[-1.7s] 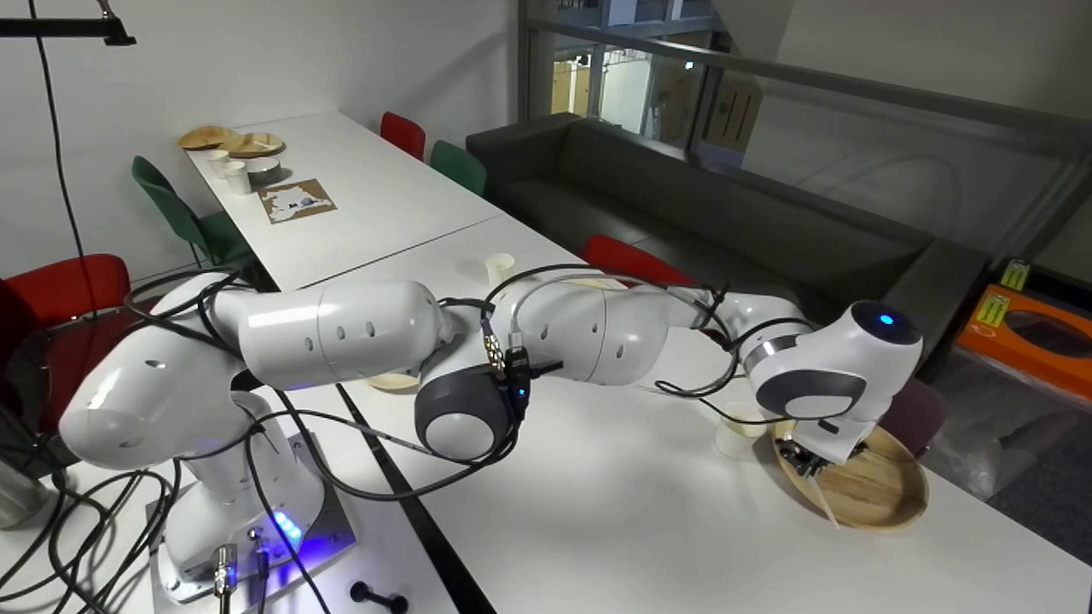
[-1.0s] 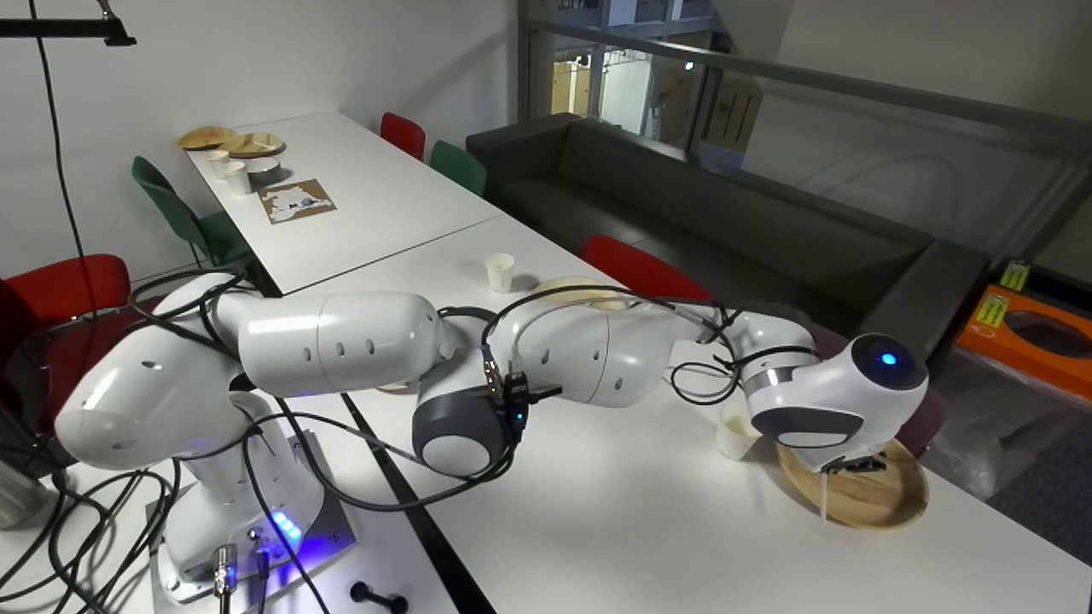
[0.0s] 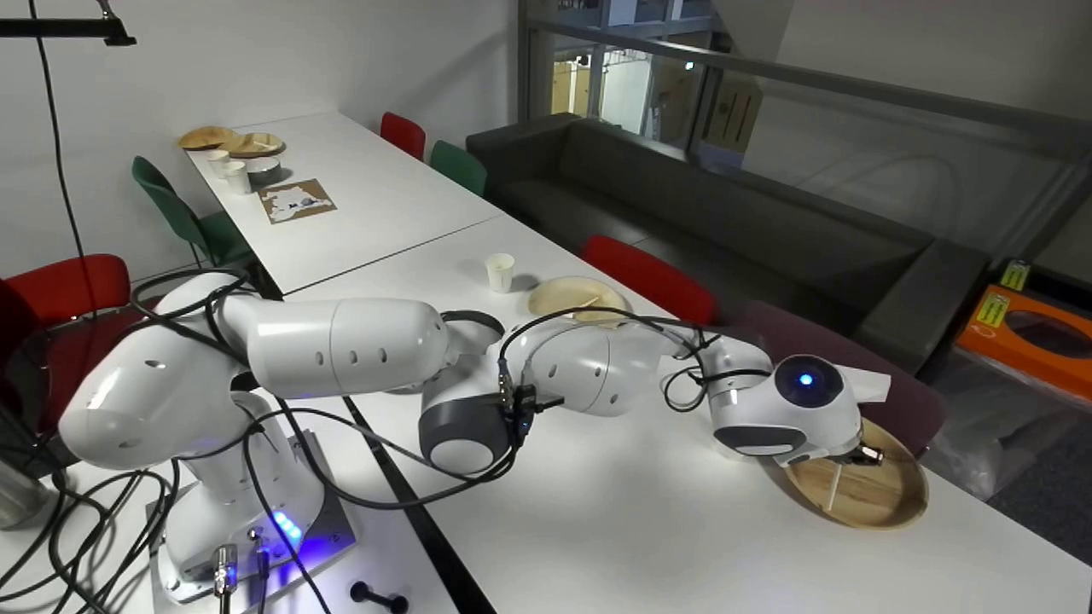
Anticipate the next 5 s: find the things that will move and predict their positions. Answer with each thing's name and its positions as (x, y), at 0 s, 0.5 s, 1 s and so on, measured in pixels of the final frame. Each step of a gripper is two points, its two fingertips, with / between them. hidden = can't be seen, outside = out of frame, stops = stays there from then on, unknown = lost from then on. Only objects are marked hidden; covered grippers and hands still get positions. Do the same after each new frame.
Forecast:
round wooden plate: (850, 471) (851, 471) (859, 470) (862, 473) (854, 476) (844, 479) (831, 482) (805, 482) (754, 476) (728, 463) (719, 459)
white plastic spoon: (840, 469) (828, 468) (814, 473) (801, 479) (787, 482) (775, 487) (766, 494) (749, 504) (717, 521) (707, 519) (721, 491)
gripper: (838, 459)/(844, 461) (825, 459)/(830, 461) (812, 467)/(818, 469) (803, 472)/(808, 474) (787, 472)/(792, 474) (774, 482)/(779, 484) (765, 489)/(769, 491) (745, 489)/(750, 489) (702, 505)/(706, 505) (691, 513)/(694, 511) (703, 488)/(707, 486)

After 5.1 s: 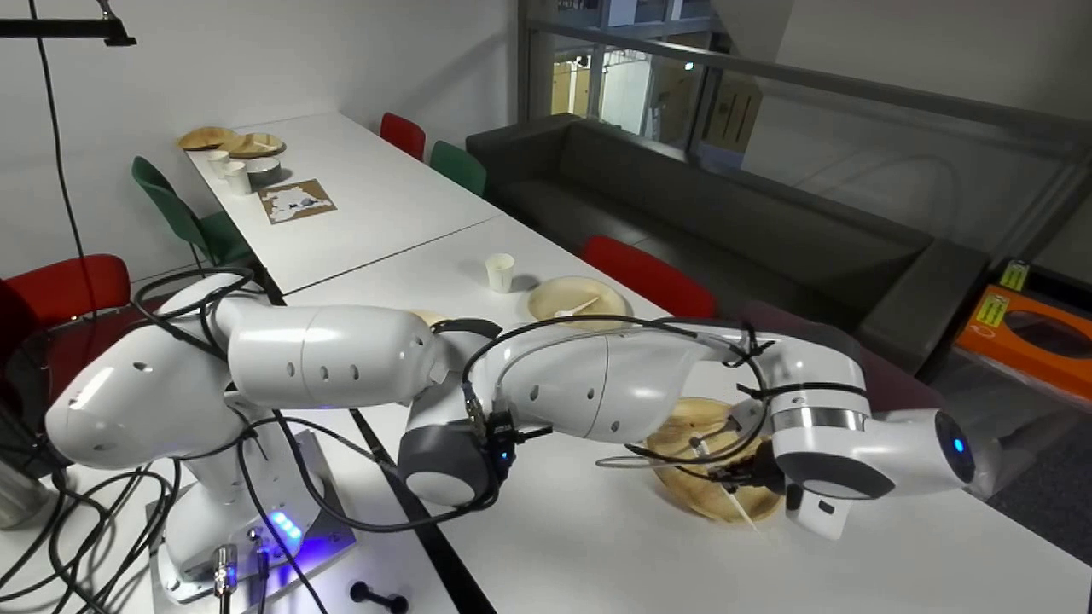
white plastic spoon: (725, 483) (716, 456) (715, 454) (718, 464) (730, 471) (729, 469) (715, 466) (703, 463) (696, 460) (702, 457) (706, 456)
gripper: (710, 479)/(713, 477) (705, 451)/(706, 448) (701, 457)/(701, 453) (715, 480)/(713, 476) (732, 480)/(729, 476) (727, 478)/(722, 475) (712, 474)/(707, 471) (689, 467)/(685, 463) (689, 467)/(686, 463) (700, 463)/(696, 460) (701, 460)/(698, 457)

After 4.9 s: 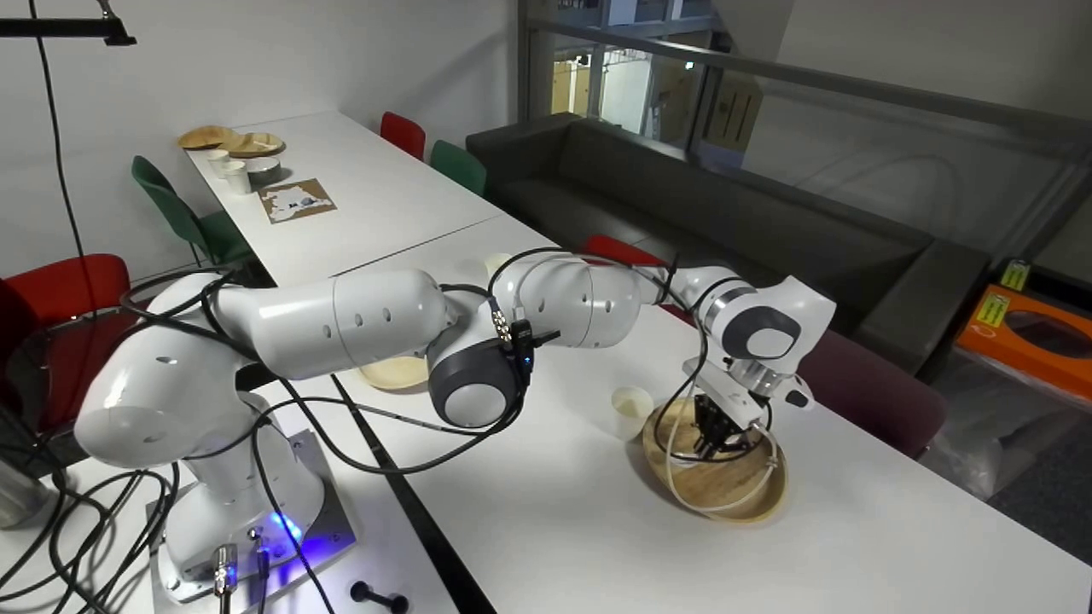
gripper: (701, 461)/(698, 457) (703, 462)/(699, 459) (703, 462)/(699, 458) (701, 458)/(697, 455) (701, 459)/(698, 456) (701, 467)/(698, 464) (704, 466)/(701, 463) (706, 475)/(691, 461) (712, 483)/(683, 456) (717, 484)/(693, 461) (705, 476)/(704, 474)

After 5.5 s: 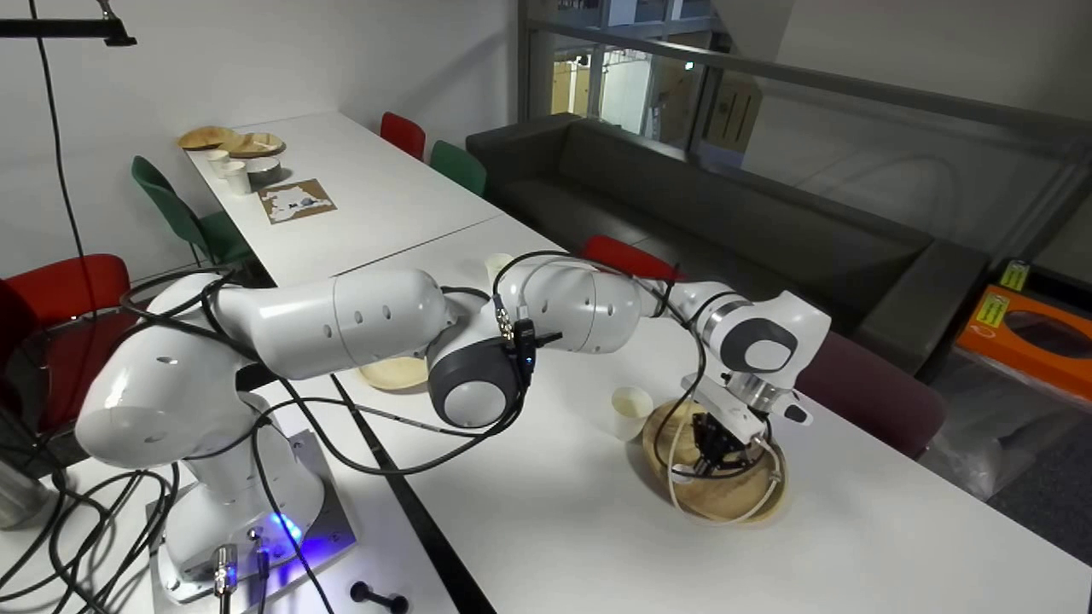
round wooden plate: (715, 460) (715, 460) (715, 460) (715, 460) (715, 460) (715, 460) (715, 460) (713, 456) (705, 442) stops
white plastic spoon: (708, 466) (705, 464) (708, 464) (706, 464) (705, 464) (705, 462) (703, 458) (701, 455) (694, 443) stops
gripper: (699, 478)/(699, 478) (696, 479)/(696, 479) (705, 475)/(705, 475) (714, 472)/(714, 472) (722, 469)/(722, 469) (719, 465)/(719, 465) (725, 462)/(724, 461) (722, 458)/(722, 458) (714, 443)/(714, 443) (707, 432)/(707, 431) (707, 431)/(707, 431)

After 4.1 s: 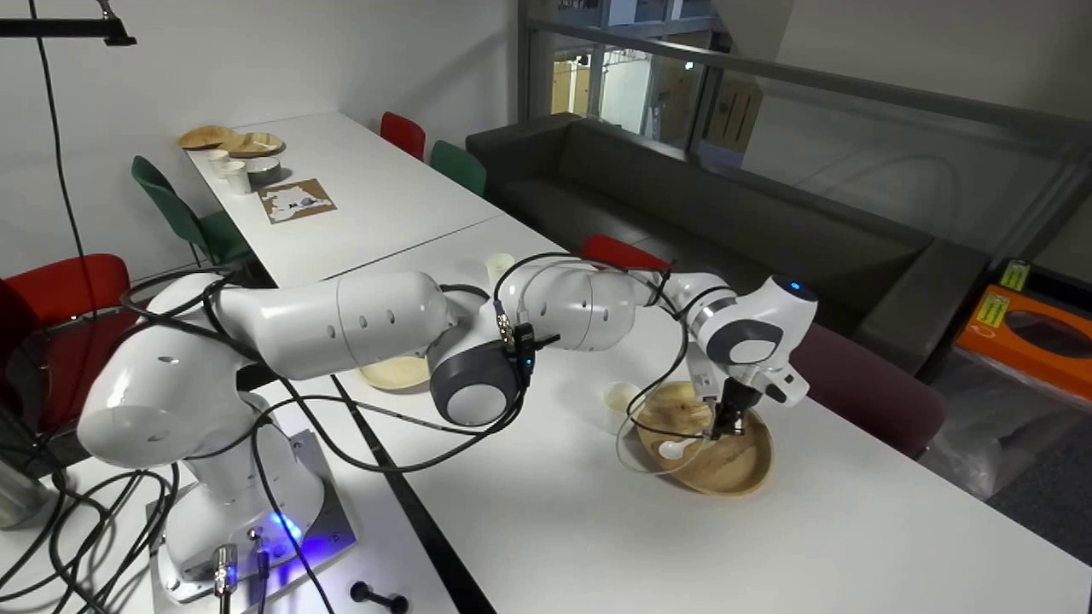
gripper: (712, 440)/(712, 439) (706, 430)/(706, 429) (710, 434)/(710, 434) (733, 433)/(733, 433) (715, 412)/(715, 411) (692, 410)/(692, 410) (684, 422)/(684, 421) (679, 429)/(679, 428) stops

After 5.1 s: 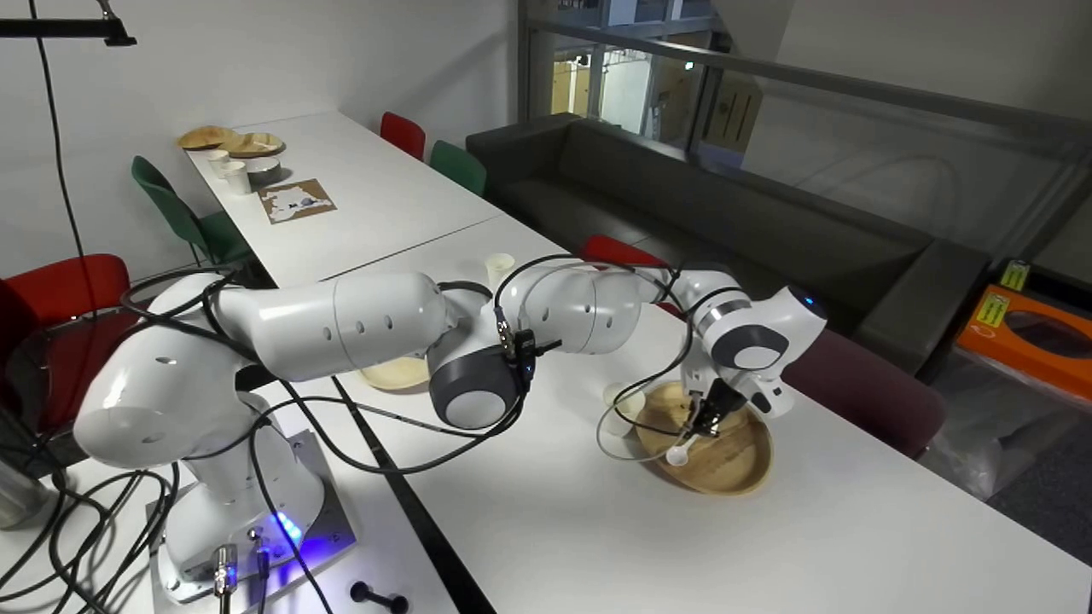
gripper: (683, 437)/(683, 437) (685, 439)/(685, 439) (686, 440)/(686, 439) (689, 441)/(689, 440) (694, 437)/(694, 437) (692, 448)/(692, 447) (692, 477)/(692, 477) (675, 491)/(675, 490) (656, 476)/(656, 476) (654, 470)/(654, 470) (662, 482)/(662, 482)

